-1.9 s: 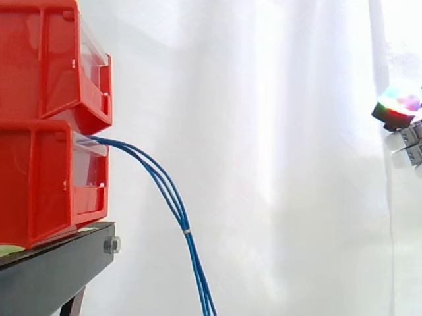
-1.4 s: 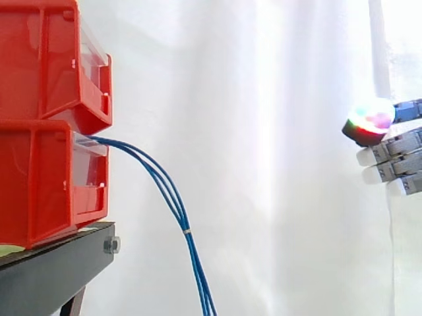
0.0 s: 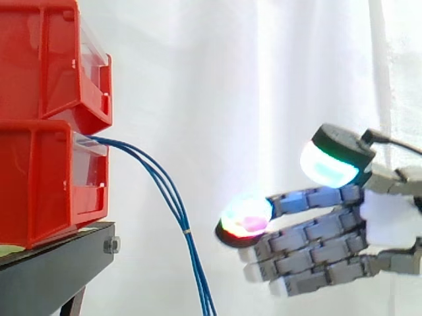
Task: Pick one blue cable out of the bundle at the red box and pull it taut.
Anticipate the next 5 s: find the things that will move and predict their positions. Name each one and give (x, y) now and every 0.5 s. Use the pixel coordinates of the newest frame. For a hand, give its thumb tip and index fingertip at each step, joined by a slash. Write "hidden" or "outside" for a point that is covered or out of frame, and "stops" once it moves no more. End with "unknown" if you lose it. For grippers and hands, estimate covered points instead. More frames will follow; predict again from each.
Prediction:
five-fingered robot hand: (319, 167)/(243, 213) (273, 204)/(194, 249) (248, 216)/(171, 259) (242, 213)/(166, 253) (232, 222)/(161, 252) (224, 227)/(161, 252) (218, 226)/(163, 249) (213, 225)/(166, 246) (212, 220)/(166, 243) (211, 221)/(164, 245) (209, 232)/(165, 254)

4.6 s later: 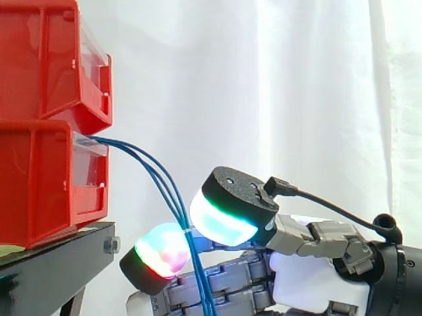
blue cable: (175, 210) (173, 210) (174, 210) (173, 211) (169, 212) (166, 213) (180, 212) (201, 203) (214, 201) (221, 198) (220, 196)
blue cable: (178, 207) (177, 207) (178, 207) (176, 208) (172, 210) (169, 212) (182, 210) (204, 203) (217, 199) (222, 196) (221, 195)
blue cable: (182, 205) (181, 205) (182, 205) (181, 205) (178, 206) (176, 207) (187, 207) (205, 200) (217, 196) (222, 193) (219, 192)
five-fingered robot hand: (210, 222)/(164, 245) (209, 235)/(165, 257) (208, 230)/(167, 251) (204, 228)/(167, 246) (201, 236)/(164, 250) (200, 241)/(163, 252) (209, 225)/(174, 239) (223, 204)/(187, 219) (240, 209)/(196, 214) (243, 201)/(200, 213) (241, 179)/(201, 212)

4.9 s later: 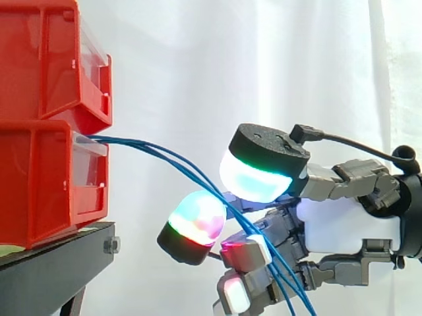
blue cable: (220, 196) (222, 195) (221, 195) (221, 196) (222, 197) (229, 189) (234, 186) (245, 180) (251, 183) (249, 182) (246, 180)
blue cable: (221, 196) (224, 195) (222, 194) (223, 195) (224, 195) (228, 189) (232, 187) (240, 182) stops
blue cable: (219, 192) (221, 191) (220, 191) (221, 190) (223, 189) (228, 185) (231, 183) (238, 177) (242, 176) (240, 177) (238, 178)
five-fingered robot hand: (243, 180)/(200, 213) (234, 176)/(204, 210) (241, 189)/(206, 212) (238, 188)/(209, 212) (232, 184)/(211, 212) (225, 162)/(208, 198) (223, 158)/(205, 190) (221, 147)/(206, 178) (229, 156)/(206, 176) (225, 151)/(206, 176) (220, 144)/(205, 176)

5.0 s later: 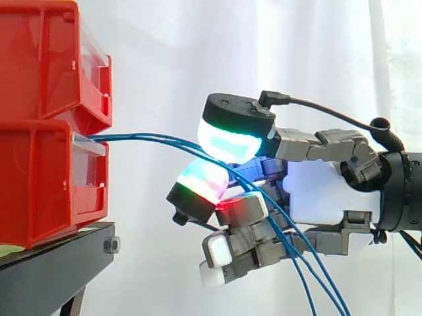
blue cable: (246, 180) (248, 180) (245, 180) (246, 182) (246, 182) (221, 198) (187, 209) (173, 209) (171, 208) (167, 209) (164, 210)
blue cable: (243, 181) (243, 181) (239, 182) (241, 183) (242, 183) (245, 183) (242, 182) (243, 181) (248, 179) (251, 179) (253, 178)
blue cable: (238, 178) (241, 177) (237, 178) (239, 180) (240, 180) (239, 180) (237, 180) (238, 179) (241, 178) (244, 177) (248, 176)
five-fingered robot hand: (220, 144)/(205, 176) (224, 148)/(207, 176) (218, 129)/(204, 176) (216, 145)/(202, 178) (218, 146)/(203, 178) (231, 163)/(203, 177) (229, 147)/(203, 176) (222, 136)/(205, 175) (221, 143)/(207, 175) (220, 137)/(208, 173) (219, 130)/(209, 172)

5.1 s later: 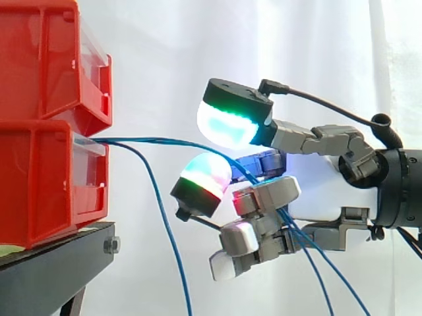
blue cable: (253, 178) (259, 178) (254, 178) (252, 178) (247, 179) (240, 182) (240, 182) (240, 182) (238, 183) (236, 184) (233, 185)
blue cable: (249, 176) (252, 175) (248, 176) (246, 176) (242, 178) (236, 180) (236, 180) (236, 180) (234, 181) (232, 182) (231, 183)
five-fingered robot hand: (219, 128)/(209, 171) (223, 140)/(210, 169) (220, 123)/(207, 167) (217, 136)/(207, 171) (217, 139)/(207, 173) (216, 136)/(204, 175) (219, 146)/(203, 176) (216, 134)/(203, 176) (219, 134)/(200, 176) (224, 138)/(197, 176) (229, 143)/(194, 176)

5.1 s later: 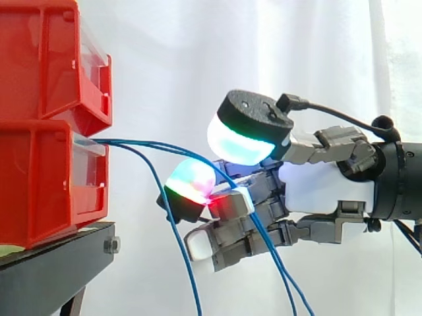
blue cable: (233, 185) (226, 188) (225, 188) (232, 184) (238, 181) (240, 179) (239, 178) (239, 178) (246, 177) (252, 175) (257, 174)
blue cable: (230, 184) (224, 187) (223, 187) (231, 182) (237, 179) (239, 178) (237, 176) (237, 176) (242, 174) (247, 172) (251, 170)
five-fingered robot hand: (230, 144)/(193, 176) (217, 147)/(187, 182) (214, 159)/(189, 181) (213, 135)/(193, 175) (211, 128)/(194, 172) (211, 145)/(194, 171) (219, 120)/(196, 169) (208, 136)/(199, 167) (207, 134)/(198, 166) (206, 132)/(197, 164) (204, 130)/(196, 163)

